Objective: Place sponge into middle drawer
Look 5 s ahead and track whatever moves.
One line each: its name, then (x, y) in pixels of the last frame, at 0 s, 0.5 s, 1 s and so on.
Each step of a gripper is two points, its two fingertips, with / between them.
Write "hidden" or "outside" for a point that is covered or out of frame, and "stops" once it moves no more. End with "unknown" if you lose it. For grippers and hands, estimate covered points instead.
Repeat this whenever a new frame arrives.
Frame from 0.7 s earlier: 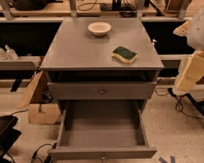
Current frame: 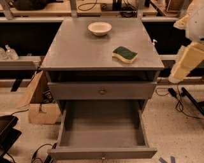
robot gripper with yellow fingers: (172, 80)/(175, 25) (166, 71)/(175, 22) (160, 62)/(176, 18) (158, 62)/(174, 19) (148, 63)/(163, 25) (138, 65)/(152, 33) (130, 69)/(144, 43) (126, 68)/(139, 43) (122, 67)/(135, 42) (119, 62)/(128, 45) (119, 59)/(125, 48)

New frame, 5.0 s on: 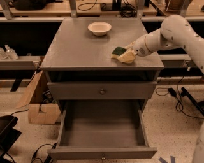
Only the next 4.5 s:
green and yellow sponge: (123, 55) (128, 56) (128, 67) (125, 84) (122, 100) (112, 109) (106, 116) (107, 119) (108, 121) (108, 123)
robot gripper with yellow fingers: (119, 59)/(125, 48) (124, 60)/(130, 48) (124, 72)/(129, 59) (121, 89)/(125, 75) (118, 106)/(122, 90) (108, 114)/(113, 101) (103, 120)/(107, 108) (103, 123)/(108, 111) (104, 125)/(109, 114) (104, 127)/(109, 117)

